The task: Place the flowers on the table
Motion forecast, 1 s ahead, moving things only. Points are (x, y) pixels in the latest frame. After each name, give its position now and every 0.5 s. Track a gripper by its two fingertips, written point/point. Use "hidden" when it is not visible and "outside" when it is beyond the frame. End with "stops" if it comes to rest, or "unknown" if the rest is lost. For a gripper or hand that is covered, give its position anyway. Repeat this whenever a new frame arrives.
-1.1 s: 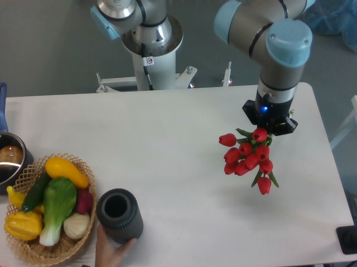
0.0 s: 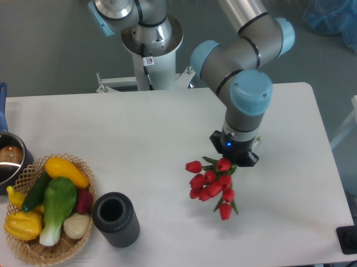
red tulip bouquet: (218, 182) (206, 184) (202, 184)
black robot gripper: (229, 164)/(235, 169) (209, 158)/(230, 173) (209, 156)/(239, 175)

